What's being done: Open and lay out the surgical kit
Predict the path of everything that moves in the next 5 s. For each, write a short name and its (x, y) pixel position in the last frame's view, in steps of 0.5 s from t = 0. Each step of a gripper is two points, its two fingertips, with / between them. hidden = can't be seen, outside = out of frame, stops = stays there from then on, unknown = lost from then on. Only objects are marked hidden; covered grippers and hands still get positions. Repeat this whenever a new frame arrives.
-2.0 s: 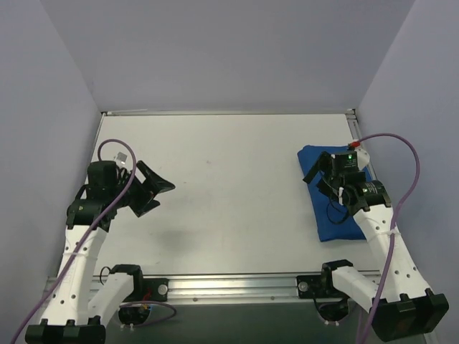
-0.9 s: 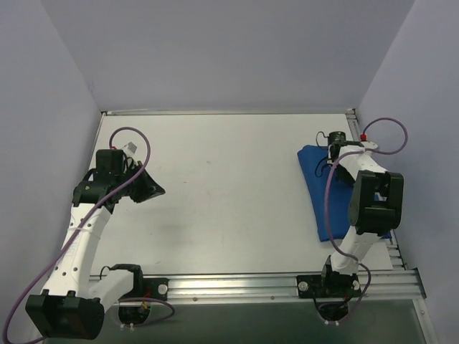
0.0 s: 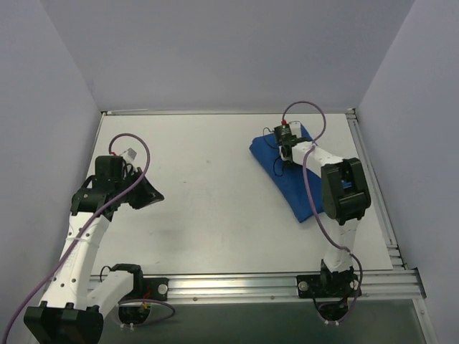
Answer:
blue surgical drape: (302, 171) (249, 171) (251, 171) (255, 169) (255, 167) (242, 168) (238, 168) (238, 168) (238, 168) (238, 168) (234, 168)
left gripper: (164, 198)/(164, 200) (172, 199)/(171, 202) (202, 198)/(201, 200) (219, 182)/(218, 184) (218, 167)/(216, 169) (205, 154)/(203, 156) (198, 147)/(189, 151) (207, 154)/(193, 158) (245, 182)/(232, 183) (264, 187)/(255, 190) (253, 187)/(248, 190)
right gripper: (285, 159)/(288, 161) (250, 161)/(253, 162) (273, 142)/(275, 143) (286, 145)/(289, 147) (284, 160)/(286, 162) (273, 170)/(275, 173) (273, 167)/(282, 173) (274, 167)/(289, 174) (269, 177)/(280, 184) (271, 173)/(277, 179) (266, 170)/(273, 175)

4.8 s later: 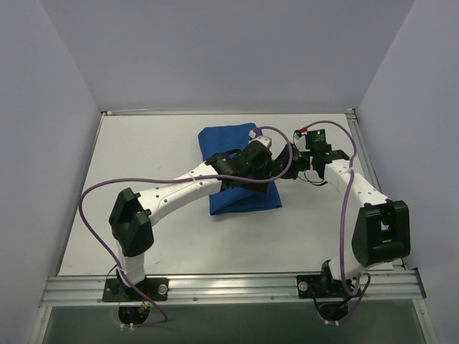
blue surgical drape: (238, 168) (230, 168) (222, 168) (214, 168) (201, 175) (201, 175) (201, 175) (206, 172) (222, 169) (234, 173) (234, 173)
left gripper: (269, 189)/(264, 192) (235, 185)/(231, 188) (202, 182)/(199, 184) (168, 178)/(166, 180) (171, 195)/(144, 212) (176, 197)/(155, 209) (174, 202)/(163, 208) (172, 204)/(168, 206) (172, 199)/(163, 203) (176, 188)/(156, 195) (180, 177)/(158, 185)
right gripper: (271, 172)/(276, 178) (261, 167)/(269, 173) (252, 162)/(262, 168) (242, 158)/(255, 163) (207, 176)/(225, 177) (199, 178)/(217, 178) (204, 177)/(213, 178) (237, 169)/(240, 170) (290, 155)/(300, 158) (284, 158)/(305, 161) (277, 166)/(295, 165)

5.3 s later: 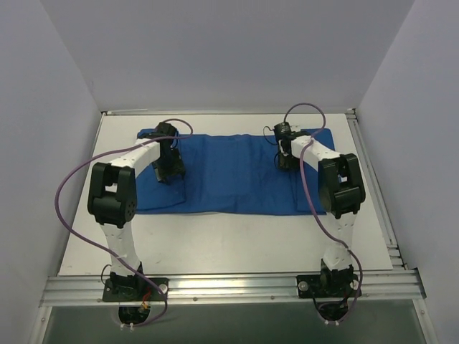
blue surgical drape: (235, 173) (236, 173) (247, 173) (259, 174) (259, 174) (258, 174) (252, 174) (232, 174) stops
left gripper: (185, 176)/(163, 183) (184, 177)/(163, 185) (184, 177)/(162, 186) (184, 178)/(161, 186) (193, 175)/(175, 180) (171, 175)/(168, 176) (136, 165)/(128, 166) (115, 166)/(85, 169) (138, 184)/(135, 185) (147, 182)/(144, 182) (157, 178)/(154, 178)
right gripper: (280, 170)/(295, 169) (284, 171)/(299, 171) (314, 162)/(341, 159) (344, 154)/(383, 146) (304, 139)/(327, 147) (299, 143)/(324, 151) (292, 140)/(318, 148) (286, 144)/(311, 151) (309, 153)/(324, 158) (326, 142)/(338, 149) (341, 142)/(347, 145)

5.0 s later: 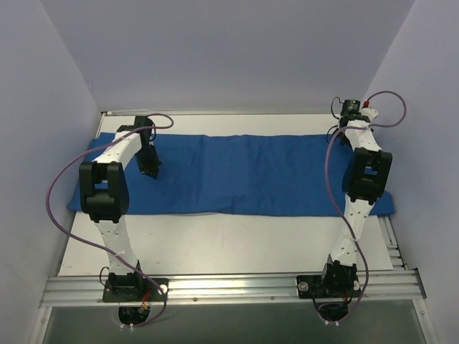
left gripper: (157, 178)/(154, 178) (158, 177)/(155, 178) (157, 177)/(154, 178) (156, 177)/(153, 178) (156, 178)/(153, 178) (156, 180)/(153, 181) (156, 179)/(153, 180) (154, 175)/(151, 176) (146, 167)/(142, 168) (133, 154)/(127, 158) (119, 135)/(107, 143)
right gripper: (341, 143)/(347, 145) (339, 140)/(344, 143) (336, 140)/(340, 142) (335, 139)/(339, 141) (335, 138)/(339, 140) (337, 138)/(340, 140) (338, 138)/(342, 140) (336, 143)/(339, 145) (323, 169)/(325, 171) (316, 201)/(318, 203) (305, 198)/(308, 200)

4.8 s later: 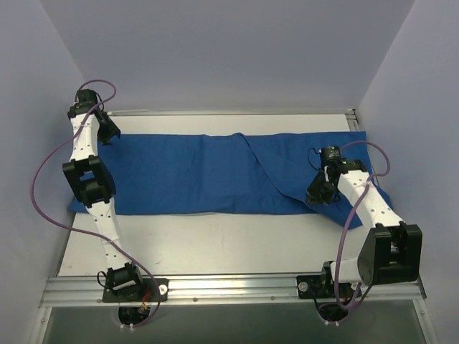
left gripper: (120, 137)/(109, 145) (116, 132)/(103, 139) (117, 133)/(104, 138) (117, 134)/(108, 138) (117, 135)/(111, 138) (116, 135)/(112, 138) (115, 136)/(111, 139) (116, 136)/(111, 140) (120, 135)/(115, 139) (125, 134)/(120, 138) (127, 135)/(124, 138)
right gripper: (306, 201)/(308, 203) (304, 192)/(306, 194) (302, 188)/(304, 190) (303, 189)/(306, 191) (304, 190)/(306, 192) (304, 188)/(306, 190) stops

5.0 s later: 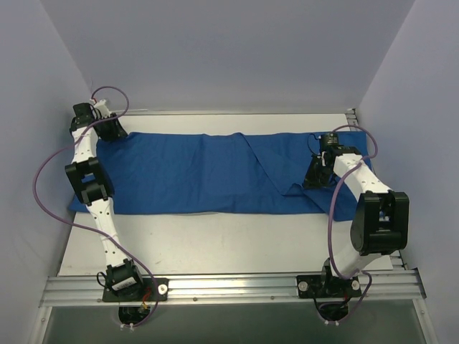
blue surgical drape: (232, 174) (232, 174) (232, 174) (231, 174) (231, 173) (230, 175) (229, 182) (230, 196) (231, 200) (231, 200) (233, 191)
left gripper: (128, 135)/(124, 138) (131, 134)/(128, 137) (135, 133)/(132, 136) (131, 133)/(129, 135) (129, 131)/(126, 133) (123, 182)/(121, 185) (108, 226)/(106, 228) (102, 198)/(100, 201) (141, 136)/(138, 147) (160, 149)/(159, 159) (168, 142)/(166, 146)
right gripper: (303, 186)/(305, 188) (303, 186)/(305, 188) (303, 187)/(305, 189) (305, 178)/(307, 180) (308, 167)/(310, 169) (325, 193)/(327, 195) (336, 217)/(337, 221) (336, 171)/(335, 178) (312, 131)/(312, 138) (306, 142)/(309, 149) (303, 134)/(305, 139)

